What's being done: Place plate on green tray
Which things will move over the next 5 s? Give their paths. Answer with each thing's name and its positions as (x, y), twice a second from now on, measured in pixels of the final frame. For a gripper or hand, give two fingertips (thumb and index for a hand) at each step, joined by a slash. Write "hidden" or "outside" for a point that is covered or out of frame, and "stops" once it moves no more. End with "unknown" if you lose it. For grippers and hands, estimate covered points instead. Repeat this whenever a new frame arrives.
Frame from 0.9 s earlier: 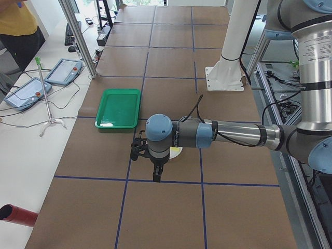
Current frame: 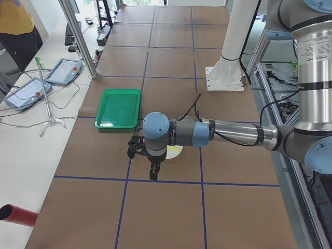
white plate with yellow utensil: (167, 147) (167, 147) (167, 147) (167, 147) (167, 147) (167, 146) (166, 146) (167, 141) (167, 128) (154, 113) (139, 104)
robot gripper: (153, 180)/(154, 176) (151, 176)/(152, 172) (150, 173)/(151, 169) (154, 172)/(155, 168) (158, 170)/(159, 166) (161, 168)/(162, 164) (162, 164)/(162, 160) (164, 159)/(164, 155) (162, 147)/(163, 143) (148, 133)/(148, 129) (131, 123)/(132, 119)

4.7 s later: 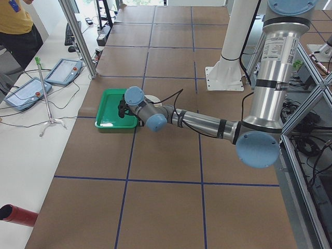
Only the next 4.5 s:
white plate with yellow utensil: (148, 106) (132, 103) (122, 102) (122, 106) (121, 107) stops
robot gripper: (141, 126)/(142, 122) (123, 120)/(123, 116) (112, 117)/(113, 114) (115, 120)/(116, 117) (116, 123)/(116, 119) (118, 128)/(119, 124) (134, 149)/(134, 145) (149, 171)/(150, 167) (158, 184)/(159, 180) (158, 187)/(159, 182)
human hand on the left: outside outside (13, 41)/(17, 48) (41, 46)/(40, 50) (39, 49)/(39, 53) (37, 51)/(38, 55) (38, 52)/(37, 58) (38, 53)/(36, 61) stops
human hand on the right: (25, 2)/(29, 4) (26, 3)/(29, 7) (32, 11)/(35, 15) (46, 28)/(50, 32) (45, 31)/(52, 34) (44, 34)/(53, 36) (43, 35)/(50, 37) (41, 35)/(48, 38) (39, 36)/(45, 40) (38, 38)/(41, 41)

